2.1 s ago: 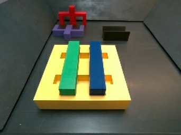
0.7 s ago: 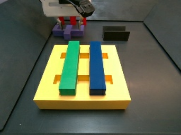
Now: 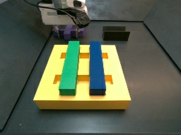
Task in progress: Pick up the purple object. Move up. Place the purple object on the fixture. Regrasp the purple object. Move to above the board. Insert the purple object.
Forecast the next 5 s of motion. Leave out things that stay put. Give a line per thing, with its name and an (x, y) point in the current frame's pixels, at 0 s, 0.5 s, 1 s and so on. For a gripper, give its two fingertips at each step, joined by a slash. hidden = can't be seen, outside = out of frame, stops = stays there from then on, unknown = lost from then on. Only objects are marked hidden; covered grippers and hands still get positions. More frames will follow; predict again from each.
purple three-pronged block: (68, 31) (68, 31) (68, 31) (68, 31) (67, 32) (67, 32) (68, 29) (69, 21) (75, 16) (84, 11) (92, 9)
robot gripper: (59, 37)/(77, 38) (59, 37)/(77, 38) (58, 37)/(76, 38) (60, 37)/(73, 38) (62, 38)/(70, 38) (62, 38)/(70, 38) (62, 35)/(70, 35) (63, 27)/(72, 27) (70, 20)/(79, 21) (78, 13)/(88, 14) (86, 9)/(96, 9)

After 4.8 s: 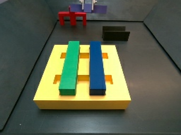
purple three-pronged block: (88, 9) (96, 9) (104, 10) (109, 16) (115, 21) (117, 25) (117, 27) (117, 29) stops
robot gripper: (83, 10)/(92, 10) (91, 7)/(101, 8) (99, 7)/(109, 8) (105, 15)/(115, 15) (111, 20)/(121, 20) (113, 22)/(125, 23) (111, 23)/(127, 24) (110, 23)/(129, 24) (112, 20)/(131, 21) (114, 19)/(132, 20) (114, 19)/(133, 19)

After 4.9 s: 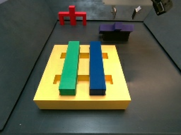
robot gripper: (114, 19)/(133, 19) (114, 18)/(133, 18) (113, 18)/(133, 18) (110, 24)/(129, 23) (108, 27)/(127, 27) (107, 29)/(126, 29) (108, 29)/(127, 28) (108, 29)/(127, 28) (108, 29)/(126, 29) (112, 28)/(124, 28) (113, 28)/(123, 28)

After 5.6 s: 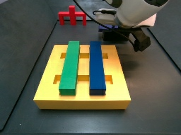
purple three-pronged block: (116, 28) (121, 7) hidden hidden hidden hidden (81, 1) (81, 26) (79, 45) (78, 52) (80, 55)
robot gripper: (113, 27)/(122, 27) (117, 6)/(128, 6) outside outside outside outside outside (70, 24)/(92, 24) (69, 40)/(88, 39) (69, 48)/(87, 47) (71, 51)/(89, 51)

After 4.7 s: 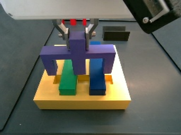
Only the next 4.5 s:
purple three-pronged block: (78, 54) (81, 56) (81, 61) (84, 64) (84, 65) (83, 66) stops
robot gripper: (69, 50)/(87, 50) (72, 53)/(90, 52) (73, 58)/(90, 57) (76, 60)/(93, 60) (75, 61)/(92, 61) (74, 62)/(92, 62) (75, 62)/(92, 63) (76, 62)/(92, 63) (74, 63)/(91, 63) (75, 64)/(92, 64)

